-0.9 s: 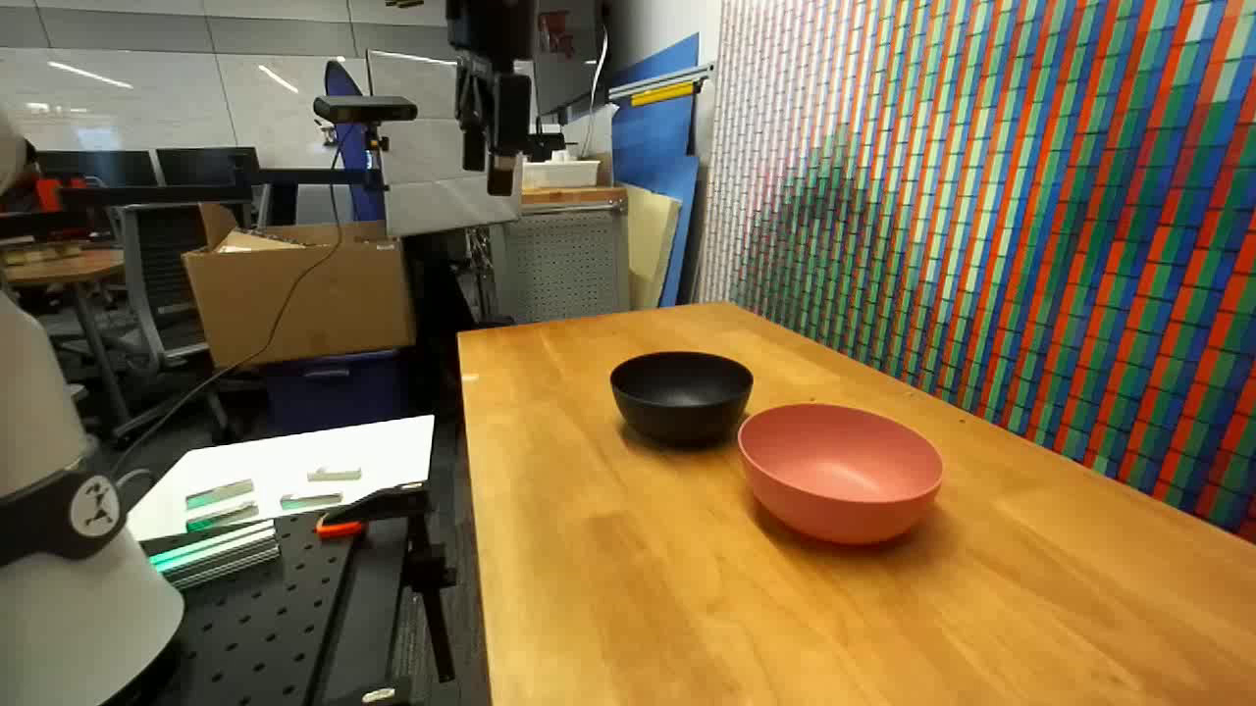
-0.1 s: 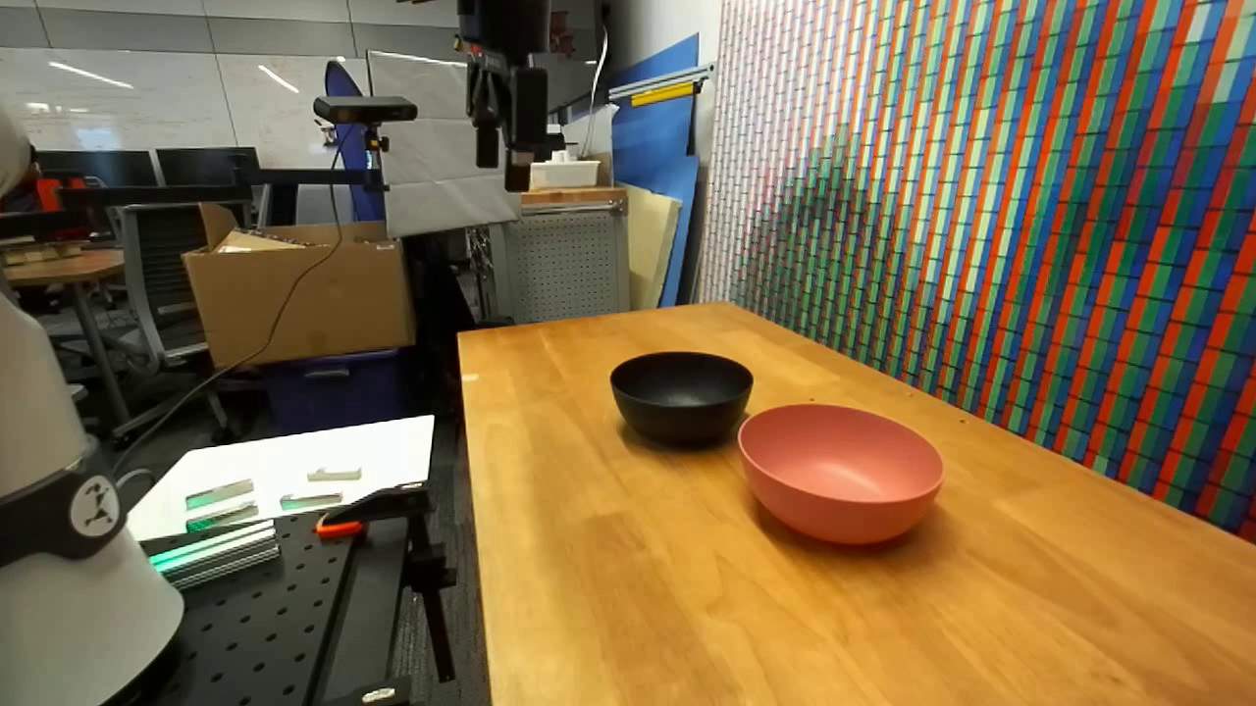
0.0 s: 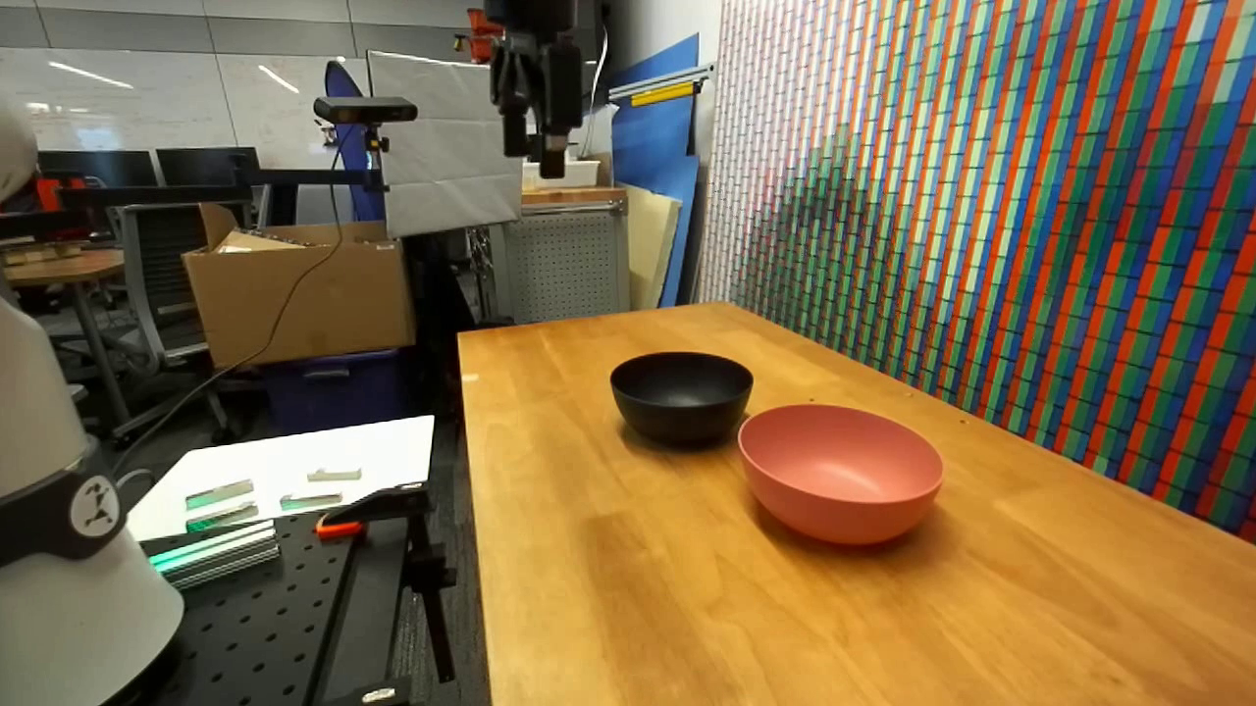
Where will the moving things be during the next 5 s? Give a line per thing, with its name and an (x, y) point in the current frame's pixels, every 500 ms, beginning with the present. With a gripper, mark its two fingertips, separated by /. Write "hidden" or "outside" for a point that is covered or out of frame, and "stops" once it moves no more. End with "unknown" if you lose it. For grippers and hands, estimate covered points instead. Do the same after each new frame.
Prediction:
pink bowl: (840, 473) (840, 473) (840, 473) (840, 473) (840, 473) (840, 473) (840, 473) (851, 477) (871, 477) (877, 399) (795, 351)
gripper: (553, 178)/(518, 159) (791, 111)/(722, 103) (883, 230)/(812, 211) (863, 332)/(800, 309) (829, 379)/(773, 354) (827, 420)/(771, 396) (806, 442)/(771, 425) (792, 439)/(788, 437) (804, 442)/(800, 440) (816, 364)/(811, 363) (734, 324)/(731, 324)

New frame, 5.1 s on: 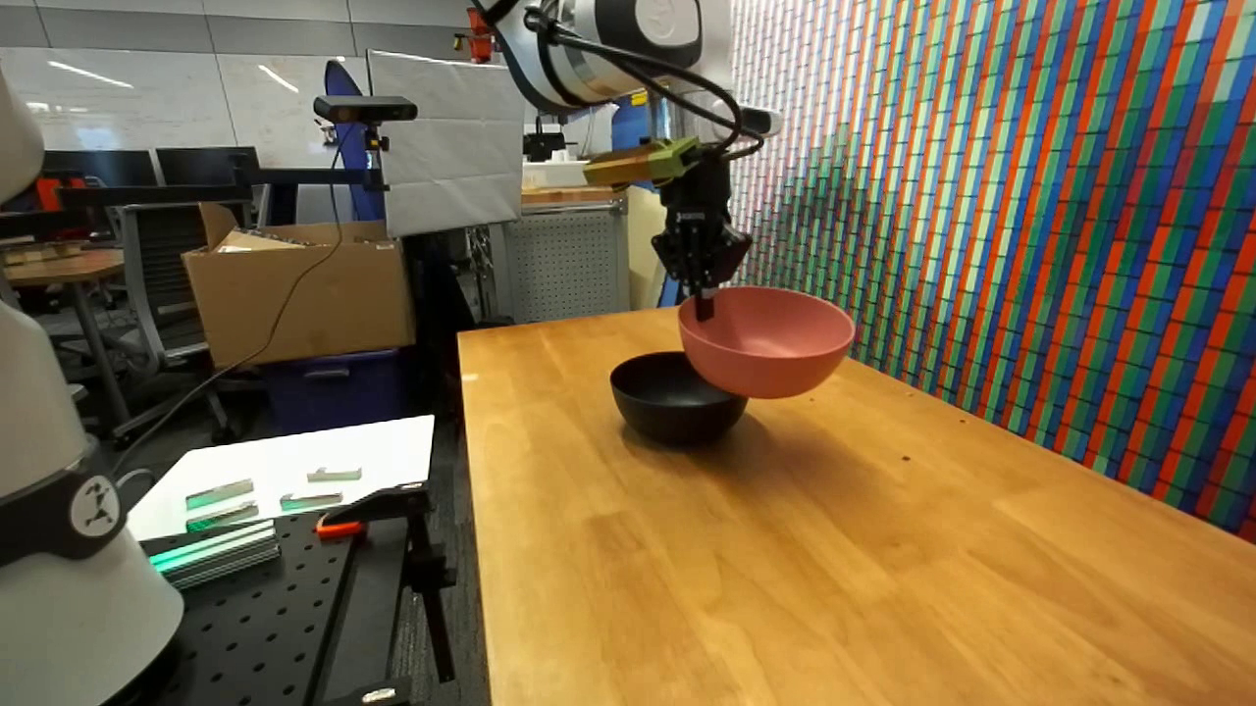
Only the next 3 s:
pink bowl: (767, 341) (725, 339) (683, 337) (682, 367) (681, 384) stops
gripper: (707, 320)/(704, 319) (638, 312)/(635, 311) (625, 320)/(621, 319) (641, 318)/(611, 316) (669, 321)/(611, 313) (785, 276)/(722, 265) (882, 163)/(809, 166)

